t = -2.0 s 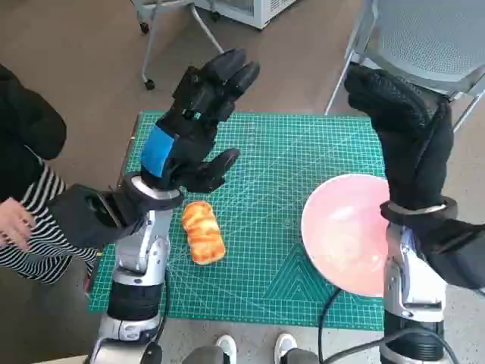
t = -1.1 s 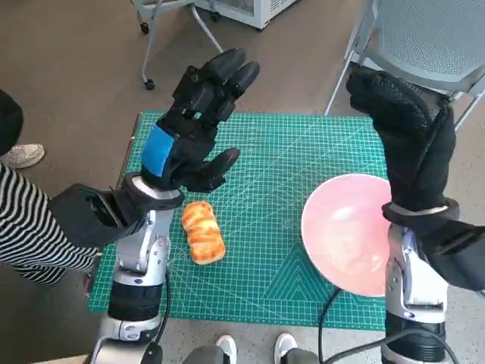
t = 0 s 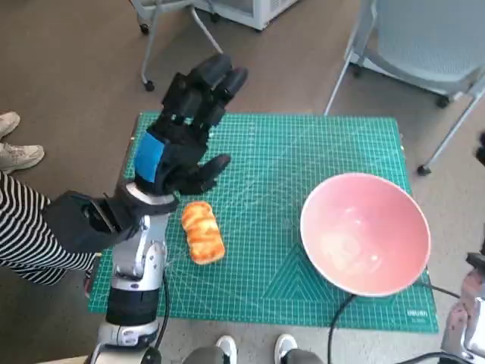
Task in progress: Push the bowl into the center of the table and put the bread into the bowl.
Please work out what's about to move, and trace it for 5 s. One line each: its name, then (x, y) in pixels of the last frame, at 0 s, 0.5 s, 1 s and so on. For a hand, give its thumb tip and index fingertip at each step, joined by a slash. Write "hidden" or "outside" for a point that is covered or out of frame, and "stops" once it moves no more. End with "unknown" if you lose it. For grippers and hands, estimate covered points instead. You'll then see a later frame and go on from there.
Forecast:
pink bowl: (365, 234) (365, 234) (365, 234) (341, 225) (317, 217) (293, 208) (271, 206) stops
left robot hand: (227, 158)/(244, 72) (227, 156)/(240, 72) (227, 157)/(241, 75) (220, 158)/(233, 75) (213, 159)/(225, 76) (207, 160)/(217, 76) (205, 159)/(214, 74) (208, 158)/(216, 76) (211, 161)/(221, 76) (219, 161)/(231, 73) (204, 167)/(220, 77)
right robot hand: (483, 171)/(483, 138) (483, 197)/(483, 171) (483, 201)/(464, 186) (452, 186)/(426, 171) (420, 171)/(388, 157) (387, 155)/(349, 143) (368, 140)/(330, 130) (391, 121)/(350, 106) (413, 117)/(362, 89) (413, 123)/(359, 92) (414, 129)/(358, 95)

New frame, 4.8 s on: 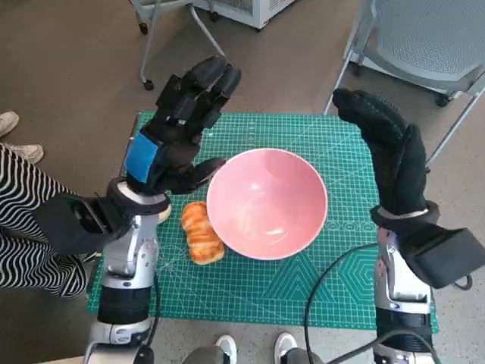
long ridged bread: (204, 233) (204, 233) (204, 233) (204, 233) (204, 233) (204, 233) (204, 233) (204, 233) (201, 234) (196, 237) (192, 238)
left robot hand: (223, 162)/(237, 71) (177, 175)/(194, 85) (145, 201)/(177, 129) (140, 233)/(185, 185) (147, 248)/(196, 214) (158, 254)/(210, 225) (170, 259)/(222, 232) (177, 258)/(226, 233) (183, 255)/(223, 238) (187, 250)/(214, 244) (188, 246)/(207, 242)
right robot hand: (414, 127)/(357, 93) (415, 131)/(360, 97) (416, 131)/(361, 97) (415, 130)/(360, 97) (414, 130)/(359, 98) (415, 132)/(360, 100) (416, 136)/(361, 103) (416, 139)/(363, 107) (417, 143)/(365, 111) (417, 146)/(366, 114) (417, 146)/(366, 114)

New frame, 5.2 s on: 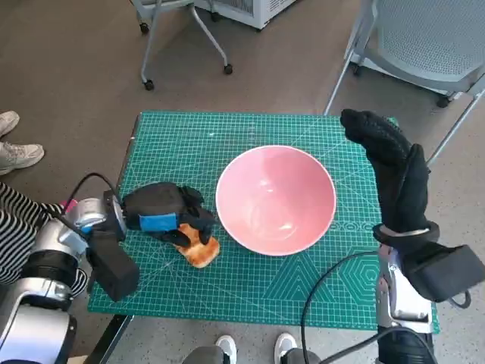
long ridged bread: (190, 239) (188, 239) (187, 240) (185, 240) (179, 248) (174, 255) (171, 258) (171, 258) (172, 256) stops
left robot hand: (188, 244)/(205, 242) (184, 243)/(208, 236) (180, 241)/(212, 230) (177, 240)/(215, 224) (169, 247)/(214, 220) (162, 255)/(213, 215) (158, 260)/(212, 210) (155, 269)/(206, 222) (156, 269)/(201, 231) (159, 264)/(198, 239) (160, 260)/(192, 249)

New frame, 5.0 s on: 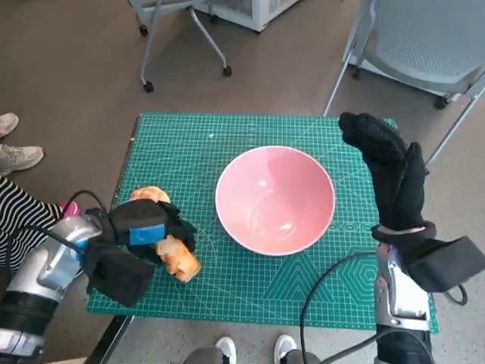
long ridged bread: (173, 253) (174, 243) (186, 206) (238, 179) (281, 160) (291, 171) (279, 192) (267, 205) stops
left robot hand: (160, 260)/(192, 249) (157, 251)/(190, 237) (168, 213)/(204, 197) (219, 189)/(255, 171) (263, 171)/(298, 151) (274, 180)/(308, 159) (267, 189)/(310, 160) (238, 184)/(290, 138) (180, 174)/(231, 110) (127, 185)/(170, 115) (126, 207)/(165, 143)
right robot hand: (415, 145)/(364, 116) (415, 141)/(363, 112) (417, 140)/(365, 111) (421, 142)/(369, 111) (427, 144)/(373, 111) (435, 145)/(380, 110) (439, 147)/(384, 111) (438, 148)/(384, 112) (435, 148)/(380, 113) (432, 147)/(377, 113) (424, 142)/(369, 110)

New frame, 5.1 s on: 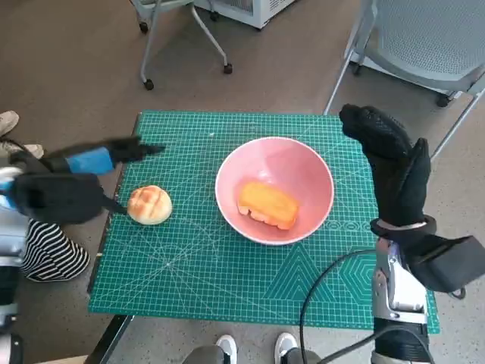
round bread bun: (152, 205) (152, 204) (152, 203) (152, 199) (152, 187) (169, 162) (226, 157) (274, 167) (294, 179) (286, 186) (287, 178)
left robot hand: (126, 212)/(164, 149) (132, 214)/(169, 160) (139, 216)/(173, 171) (144, 215)/(177, 179) (144, 204)/(175, 175) (160, 181)/(193, 149) (213, 176)/(252, 143) (261, 185)/(302, 155) (282, 195)/(324, 167) (275, 201)/(320, 157) (267, 189)/(305, 114)
right robot hand: (422, 141)/(367, 109) (424, 142)/(368, 111) (425, 144)/(369, 112) (427, 145)/(371, 113) (427, 145)/(371, 114) (424, 146)/(368, 115) (419, 145)/(364, 114) (417, 147)/(363, 116) (420, 152)/(367, 119) (427, 154)/(373, 120) (436, 150)/(380, 115)

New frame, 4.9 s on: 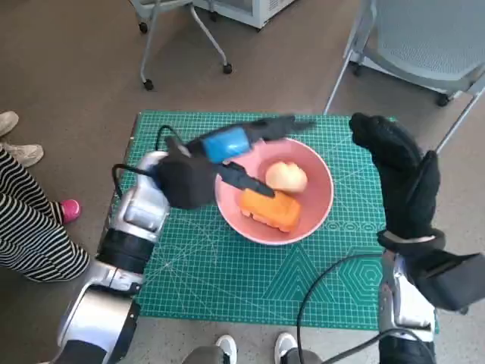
left robot hand: (273, 194)/(313, 124) (243, 167)/(272, 74) (226, 155)/(250, 57) (213, 146)/(233, 48) (199, 138)/(216, 39) (199, 138)/(217, 40) (199, 138)/(214, 43) (204, 141)/(218, 45) (209, 139)/(218, 47) (217, 133)/(217, 51) (222, 133)/(224, 56)
right robot hand: (432, 153)/(377, 118) (453, 139)/(391, 101) (459, 125)/(394, 85) (461, 111)/(395, 69) (464, 97)/(395, 53) (461, 96)/(393, 54) (459, 96)/(392, 55) (458, 98)/(391, 57) (458, 102)/(391, 62) (460, 105)/(393, 66) (459, 108)/(393, 68)

